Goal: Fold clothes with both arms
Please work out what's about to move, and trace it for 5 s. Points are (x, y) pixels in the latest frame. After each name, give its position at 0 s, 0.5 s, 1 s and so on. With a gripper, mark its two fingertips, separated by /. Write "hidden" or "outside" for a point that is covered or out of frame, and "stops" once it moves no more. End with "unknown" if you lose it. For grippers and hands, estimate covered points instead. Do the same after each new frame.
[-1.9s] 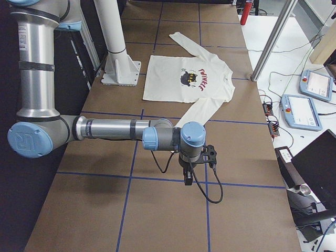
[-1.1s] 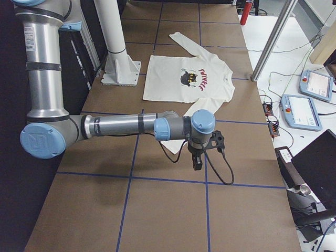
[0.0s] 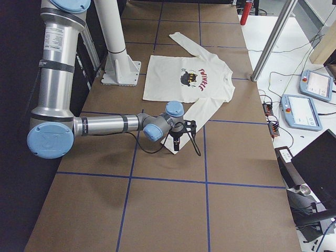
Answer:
cream long-sleeve shirt: (191, 83) (191, 83) (191, 83) (191, 83) (191, 83) (191, 83) (191, 82) (191, 79) (191, 77) stops
robot's right gripper: (177, 136)/(177, 150) (172, 138)/(172, 151) (170, 141)/(169, 154) (169, 143)/(169, 154) (169, 146)/(169, 150) (171, 143)/(171, 143) (192, 114)/(192, 114) (220, 79)/(220, 79) (215, 53)/(215, 53) (202, 48)/(203, 48) (198, 41)/(198, 42)

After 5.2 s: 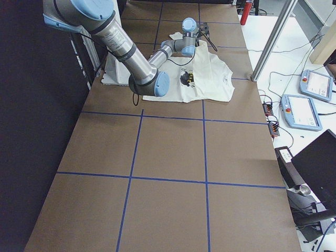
robot's left gripper: outside outside outside/(201, 3) (193, 15)/(194, 20) (183, 25)/(185, 29) (180, 28)/(183, 32) (177, 31)/(180, 36) (176, 32)/(178, 36) stops
robot's right gripper: (197, 41)/(197, 41) (190, 41)/(191, 47) (195, 46)/(196, 57) (211, 69)/(210, 80) (219, 93)/(220, 104) (219, 97)/(221, 108) stops

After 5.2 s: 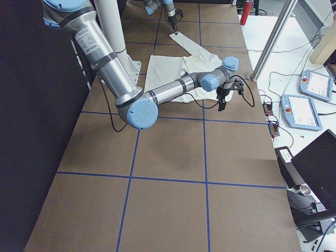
robot's left gripper: (176, 34)/(176, 36) (176, 34)/(176, 34) (178, 36)/(178, 36) (188, 41)/(188, 41) (198, 44)/(198, 44) (194, 56)/(194, 56) (186, 80)/(186, 80) (183, 87)/(185, 89) (185, 80)/(187, 85) (192, 61)/(192, 67) (191, 41)/(189, 47)
robot's right gripper: (218, 99)/(220, 110) (217, 100)/(219, 111) (217, 103)/(218, 115) (215, 108)/(216, 120) (214, 112)/(215, 124) (214, 113)/(215, 125) (214, 113)/(215, 125) (214, 112)/(215, 124) (207, 107)/(208, 119) (189, 97)/(187, 108) (171, 87)/(167, 97)

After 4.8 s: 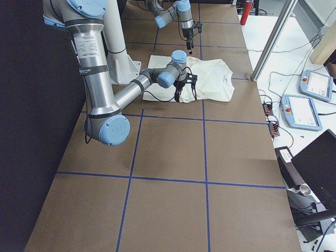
robot's left gripper: (192, 49)/(191, 54) (189, 35)/(187, 41) (187, 33)/(185, 39) (185, 34)/(184, 40) (185, 35)/(183, 40) (183, 36)/(181, 42) (183, 37)/(180, 42) (181, 39)/(179, 44) (164, 48)/(164, 54) (155, 52)/(155, 58) (152, 53)/(153, 60)
robot's right gripper: (180, 91)/(177, 101) (159, 86)/(155, 96) (148, 91)/(144, 100) (147, 95)/(142, 104) (146, 95)/(143, 103) (145, 96)/(142, 103) (144, 98)/(143, 100) (145, 96)/(145, 96) (150, 93)/(149, 93) stops

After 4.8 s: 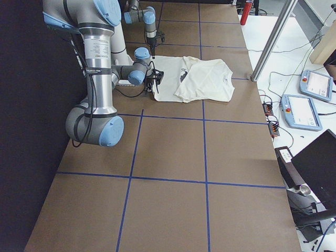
cream long-sleeve shirt: (190, 79) (190, 79) (190, 79) (190, 78) (190, 78) (190, 78) (185, 77) (181, 76) (180, 76) (185, 77) (191, 77)
robot's left gripper: (153, 53)/(154, 59) (153, 54)/(153, 60) (153, 54)/(153, 60) (153, 56)/(153, 59) (153, 56)/(153, 56) (152, 51)/(152, 51) (149, 45)/(149, 45) (144, 39)/(144, 39) (149, 41)/(149, 41) (176, 42)/(176, 42) (193, 43)/(193, 43)
robot's right gripper: (151, 92)/(151, 92) (151, 92)/(151, 92) (151, 92)/(151, 92) (152, 92)/(152, 92) (152, 92)/(152, 92) (151, 89)/(150, 89) (138, 81)/(138, 81) (129, 75)/(129, 76) (144, 75)/(144, 75) (173, 80)/(173, 80) (199, 84)/(198, 84)

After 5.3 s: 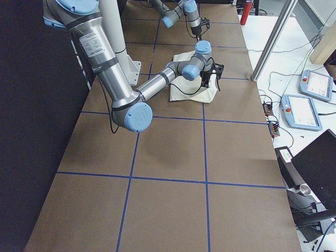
cream long-sleeve shirt: (194, 78) (195, 78) (195, 78) (195, 79) (195, 79) (195, 79) (194, 80) (192, 81) (189, 83) (181, 86) (172, 90)
robot's left gripper: (201, 47)/(201, 47) (206, 50)/(206, 50) (207, 52)/(207, 52) (206, 52)/(206, 53) (206, 48)/(206, 54) (203, 43)/(204, 49) (202, 42)/(202, 48) (202, 42)/(202, 48) (202, 42)/(202, 48) (202, 42)/(202, 48) (197, 46)/(197, 51)
robot's right gripper: (207, 87)/(207, 87) (210, 93)/(210, 93) (210, 93)/(210, 93) (209, 93)/(208, 94) (209, 87)/(206, 95) (189, 89)/(186, 100) (179, 93)/(177, 103) (176, 97)/(176, 100) (170, 97)/(170, 97) (142, 95)/(142, 95) (138, 87)/(137, 94)

